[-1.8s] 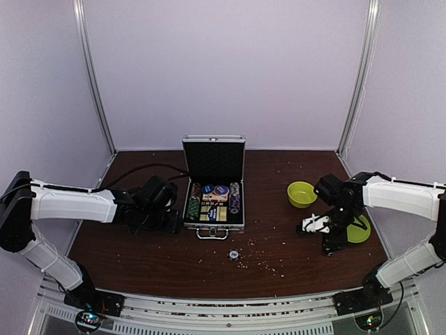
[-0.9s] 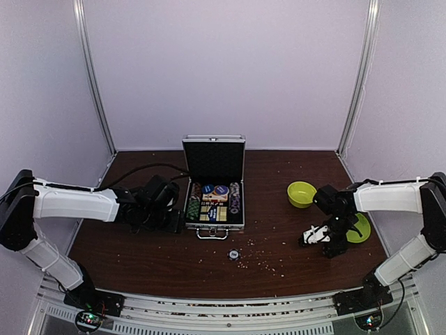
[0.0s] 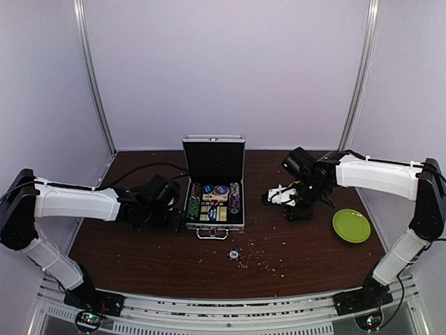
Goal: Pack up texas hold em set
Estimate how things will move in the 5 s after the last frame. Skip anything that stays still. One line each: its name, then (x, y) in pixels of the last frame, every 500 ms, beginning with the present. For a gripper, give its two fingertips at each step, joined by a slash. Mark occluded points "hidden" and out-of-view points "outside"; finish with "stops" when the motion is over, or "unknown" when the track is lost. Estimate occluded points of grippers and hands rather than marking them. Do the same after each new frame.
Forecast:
right gripper: (286, 219)/(285, 214) (241, 216)/(241, 212) (229, 220)/(229, 217) (228, 219)/(228, 216) (228, 218)/(228, 215) (229, 218)/(229, 215) (229, 218)/(229, 215) (230, 220)/(230, 215) (242, 230)/(241, 223) (236, 250)/(235, 241) (232, 261)/(230, 253)

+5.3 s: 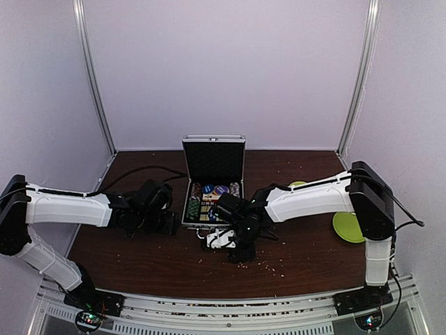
purple poker chip: (233, 255) hidden hidden hidden hidden hidden hidden hidden hidden (234, 213) (234, 213)
right gripper: (230, 260)/(229, 254) (232, 257)/(231, 251) (235, 213)/(235, 209) (232, 213)/(232, 209) (229, 220)/(229, 215) (229, 220)/(229, 215) (229, 220)/(229, 216) (230, 219)/(230, 214) (232, 213)/(232, 208) (232, 211)/(232, 206) (238, 206)/(237, 201)

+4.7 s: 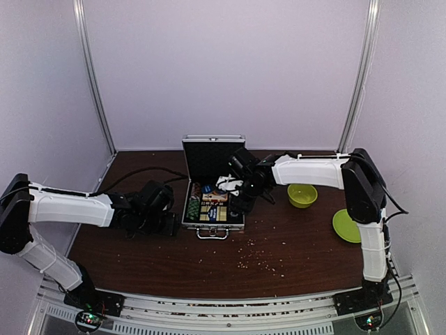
silver poker case: (213, 185) (213, 185) (213, 185) (213, 185) (213, 185) (213, 191) (213, 203) (213, 205) stops
left gripper: (180, 227)/(180, 223) (176, 223)/(176, 219) (161, 183)/(161, 180) (173, 127)/(173, 124) (189, 128)/(188, 125) (196, 137)/(195, 135) (188, 165)/(187, 163) (193, 186)/(193, 183) (197, 193)/(198, 190) (201, 192)/(201, 189) (198, 186)/(199, 183)
right gripper: (231, 210)/(231, 205) (242, 203)/(241, 198) (266, 165)/(265, 161) (250, 138)/(250, 135) (243, 132)/(244, 129) (237, 149)/(237, 146) (246, 171)/(247, 168) (241, 193)/(240, 191) (237, 202)/(237, 199) (237, 212)/(236, 209) (240, 215)/(239, 213)

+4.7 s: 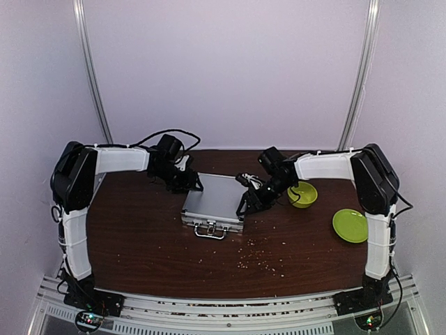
left gripper: (202, 191)/(203, 188) (196, 183)/(197, 180) (190, 175)/(191, 173) (205, 230)/(207, 228) (208, 232)/(210, 230) (213, 237)/(215, 235) (214, 240)/(217, 237) (213, 239)/(216, 236) (209, 235)/(212, 233) (204, 231)/(208, 229) (203, 231)/(207, 229)
right gripper: (238, 215)/(237, 212) (241, 216)/(240, 213) (245, 216)/(244, 214) (232, 192)/(231, 189) (231, 200)/(229, 198) stops

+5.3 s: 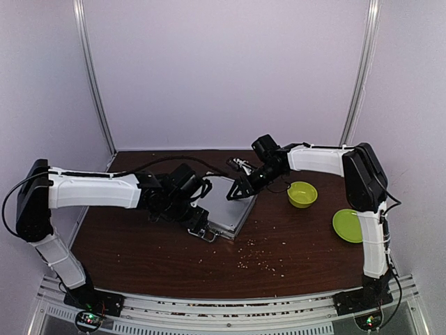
left gripper: (204, 232)/(208, 230) (208, 234)/(211, 231) (211, 239)/(214, 236) (210, 238)/(212, 235) (208, 227)/(210, 224) (199, 230)/(202, 228) (203, 232)/(206, 229) stops

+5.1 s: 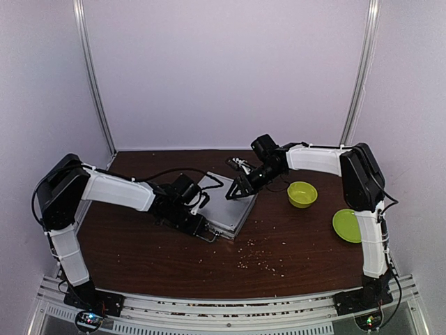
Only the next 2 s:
left gripper: (205, 232)/(208, 230) (187, 213)/(189, 209) (165, 168)/(166, 159) (145, 145)/(148, 131) (135, 145)/(140, 129)
right gripper: (226, 200)/(226, 197) (238, 190)/(237, 187) (285, 138)/(285, 135) (321, 111)/(321, 108) (330, 114)/(330, 111)

